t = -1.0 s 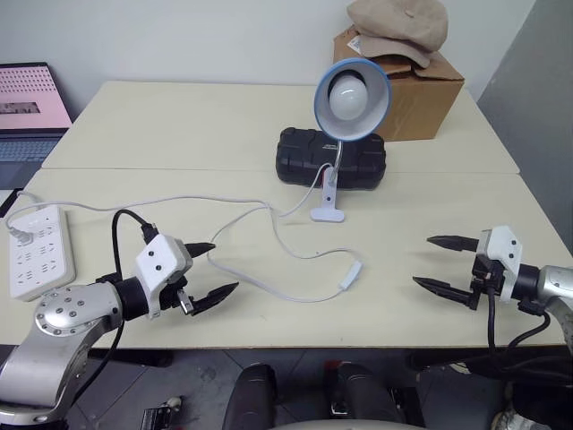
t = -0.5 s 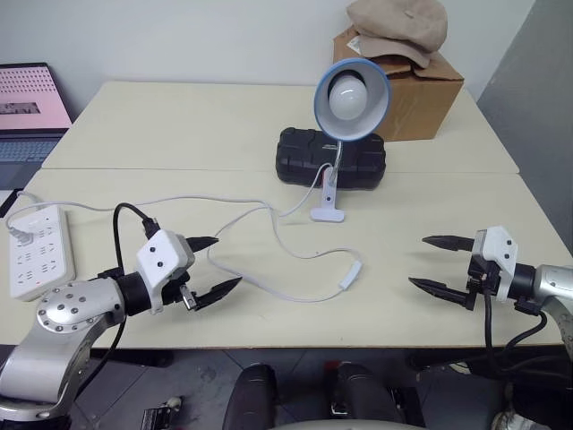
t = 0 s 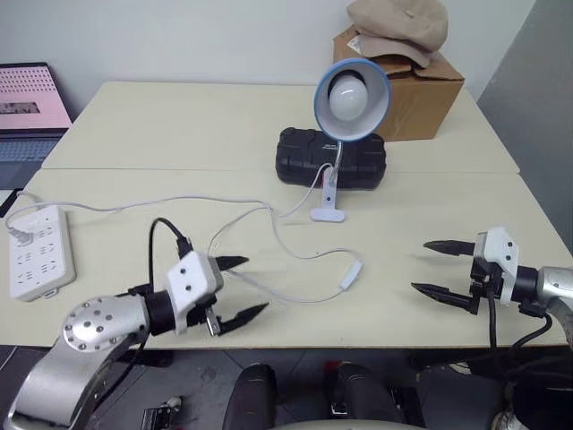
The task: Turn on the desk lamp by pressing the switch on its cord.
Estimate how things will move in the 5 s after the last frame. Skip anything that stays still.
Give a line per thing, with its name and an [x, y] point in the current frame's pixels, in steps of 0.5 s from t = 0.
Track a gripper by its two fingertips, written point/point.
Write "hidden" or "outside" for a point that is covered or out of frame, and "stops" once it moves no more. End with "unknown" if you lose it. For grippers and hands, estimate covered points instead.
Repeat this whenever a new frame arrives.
white inline cord switch: [351, 274] [355, 274] [355, 274] [345, 266] [329, 250] [309, 258] [290, 266] [285, 266] stops
left gripper: [249, 259]/[269, 303] [311, 263]/[331, 304] [333, 265]/[353, 301] [329, 266]/[341, 285] [319, 256]/[324, 262] [297, 263]/[303, 271] [275, 269]/[281, 280] [268, 269]/[274, 281] [268, 268]/[274, 280] stops
right gripper: [423, 245]/[411, 284] [425, 245]/[412, 286] [427, 254]/[411, 296] [423, 249]/[407, 291] [415, 242]/[399, 284] [359, 241]/[351, 286] [303, 239]/[303, 287] [288, 243]/[290, 289] [286, 251]/[288, 285] [288, 262]/[289, 278] [291, 256]/[292, 276]

